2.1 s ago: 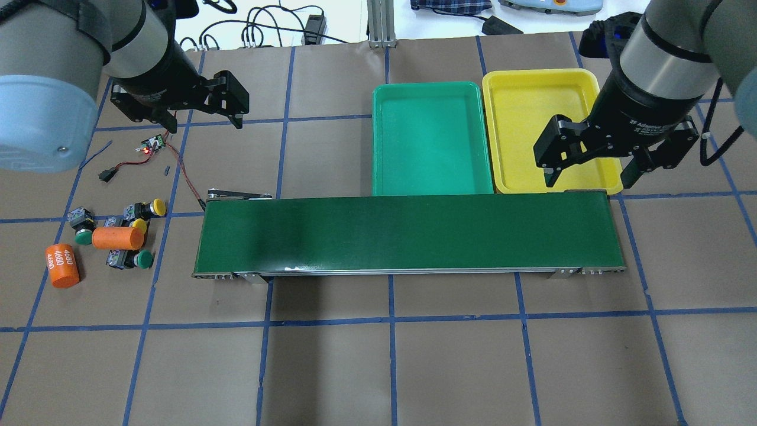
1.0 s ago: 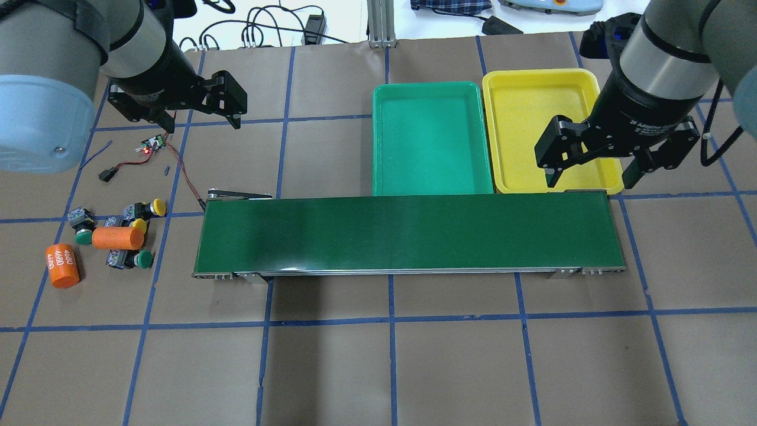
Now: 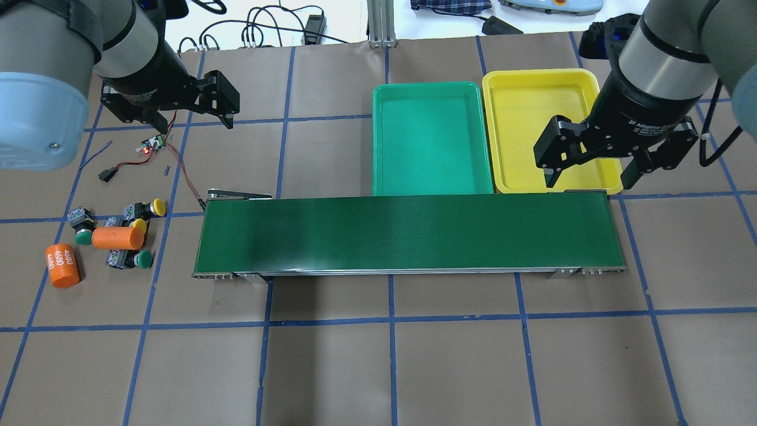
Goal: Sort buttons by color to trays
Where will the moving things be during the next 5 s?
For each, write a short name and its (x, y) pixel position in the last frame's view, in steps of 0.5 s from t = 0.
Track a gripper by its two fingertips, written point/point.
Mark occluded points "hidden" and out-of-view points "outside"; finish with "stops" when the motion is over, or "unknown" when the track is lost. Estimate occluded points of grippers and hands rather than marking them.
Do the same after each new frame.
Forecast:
robot's left gripper: (169, 129)/(229, 123) (150, 131)/(209, 123) (107, 148)/(162, 134) (71, 154)/(125, 134) (59, 168)/(103, 133) (40, 189)/(72, 146) (59, 223)/(82, 180) (88, 256)/(104, 214) (90, 255)/(100, 215) (95, 247)/(104, 208) (103, 248)/(112, 212)

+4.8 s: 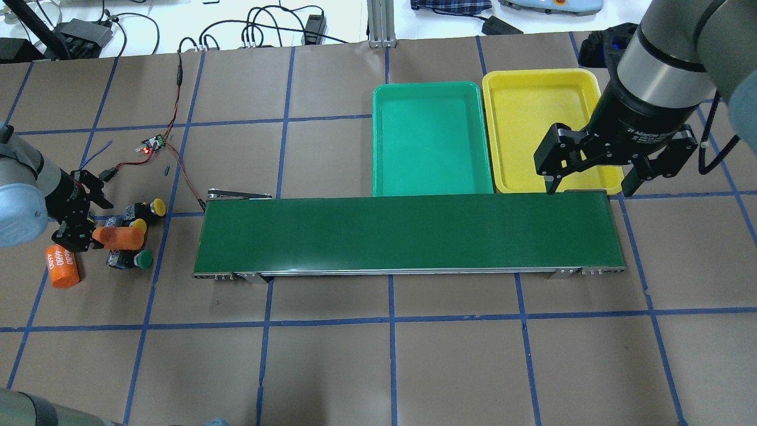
plain orange cylinder: (117, 238) (117, 238) (117, 238) (120, 234) (119, 227) (120, 215) (147, 207) (183, 207) (208, 224) (214, 232) (217, 235)
robot's left gripper: (100, 246)/(109, 209) (106, 248)/(114, 215) (114, 249)/(121, 220) (119, 246)/(124, 223) (117, 239)/(122, 219) (115, 226)/(119, 205) (141, 216)/(146, 194) (180, 218)/(187, 196) (207, 235)/(214, 213) (211, 245)/(217, 223) (212, 247)/(219, 226)

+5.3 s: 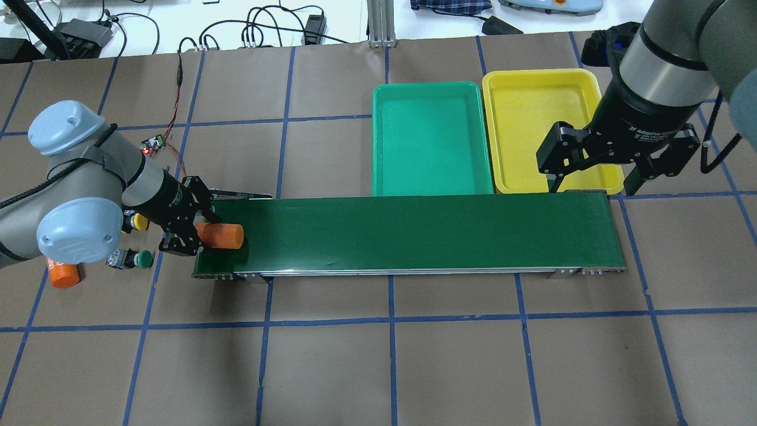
plain orange cylinder: (219, 235) (227, 235) (237, 235) (246, 235) (255, 235) (264, 235) (273, 235) (282, 234) (291, 233) (300, 232) (310, 231)
robot's left gripper: (211, 250)/(219, 223) (202, 249)/(214, 207) (165, 237)/(178, 195) (111, 243)/(129, 203) (82, 257)/(100, 222) (39, 273)/(64, 246) (22, 277)/(53, 253) (23, 271)/(57, 247) (40, 269)/(73, 247) (43, 271)/(78, 251) (43, 272)/(77, 256)

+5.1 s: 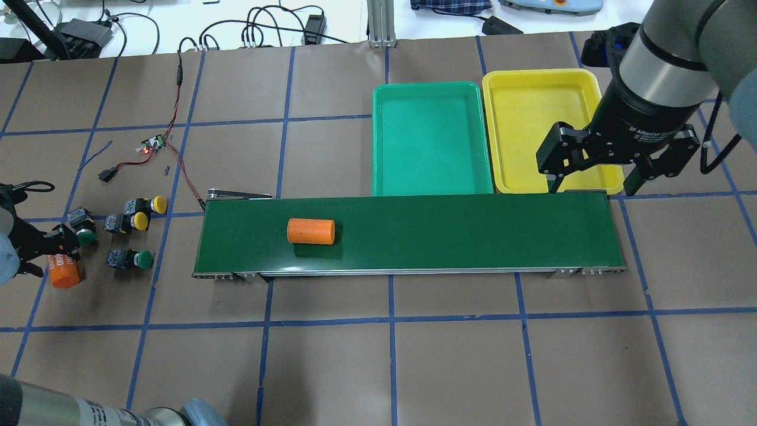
plain orange cylinder: (311, 231) (321, 231) (330, 231) (341, 231) (350, 231) (359, 230) (369, 230) (379, 230) (389, 230) (398, 230) (408, 230)
orange cylinder labeled 4680: (63, 265) (62, 267) (58, 266) (63, 264) (76, 257) (97, 248) (126, 236) (148, 229) (168, 227) (187, 225) (195, 228)
robot's left gripper: (44, 272)/(77, 257) (49, 272)/(76, 259) (48, 269)/(71, 258) (50, 273)/(72, 258) (65, 268)/(85, 250) (89, 258)/(108, 239) (127, 245)/(142, 224) (139, 242)/(152, 221) (160, 239)/(171, 217) (183, 238)/(193, 216) (193, 240)/(201, 218)

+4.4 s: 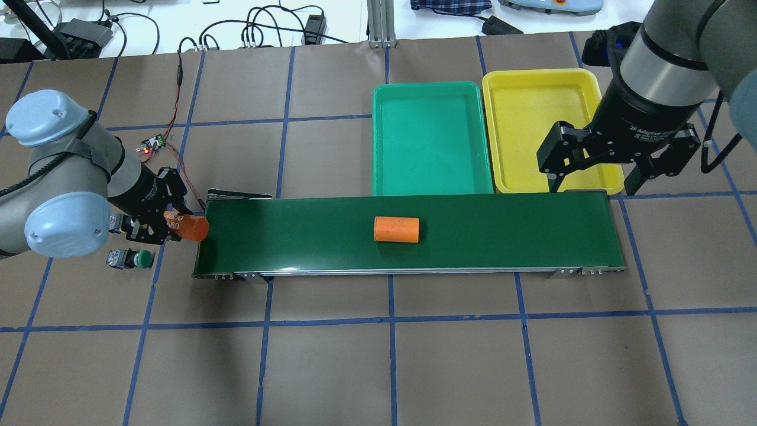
plain orange cylinder: (396, 230) (406, 230) (416, 229) (425, 228) (433, 228) (439, 227) (446, 226) (456, 225) (466, 225) (476, 225) (486, 225)
orange cylinder labeled 4680: (186, 225) (194, 227) (201, 230) (202, 233) (205, 236) (210, 235) (216, 234) (225, 234) (234, 234) (244, 234) (254, 233)
robot's left gripper: (178, 238)/(188, 216) (192, 239)/(200, 217) (195, 243)/(202, 221) (197, 246)/(202, 224) (201, 250)/(206, 228) (203, 251)/(208, 228) (196, 249)/(204, 213) (180, 238)/(190, 201) (150, 234)/(165, 199) (117, 236)/(133, 204) (108, 244)/(124, 217)

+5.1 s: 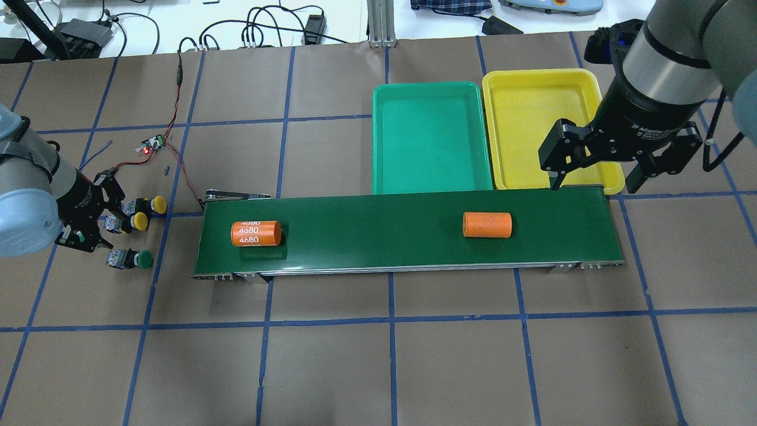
plain orange cylinder: (487, 225) (498, 225) (508, 224) (518, 224) (527, 223) (537, 223) (547, 222) (557, 222) (568, 221) (578, 221) (588, 220)
orange cylinder labeled 4680: (255, 233) (266, 233) (276, 233) (285, 232) (294, 232) (304, 232) (314, 231) (323, 231) (333, 231) (343, 231) (353, 230)
green push button: (130, 259) (130, 259) (128, 257) (127, 254) (126, 258) (126, 262) (123, 259) (119, 250) (130, 237) (151, 226) (175, 222)
robot's left gripper: (110, 246)/(125, 219) (113, 257)/(127, 233) (109, 272)/(122, 249) (109, 271)/(122, 245) (106, 266)/(119, 241) (113, 275)/(126, 250) (116, 272)/(125, 255) (110, 259)/(119, 242) (116, 246)/(123, 229) (142, 236)/(149, 218) (168, 229)/(174, 211)

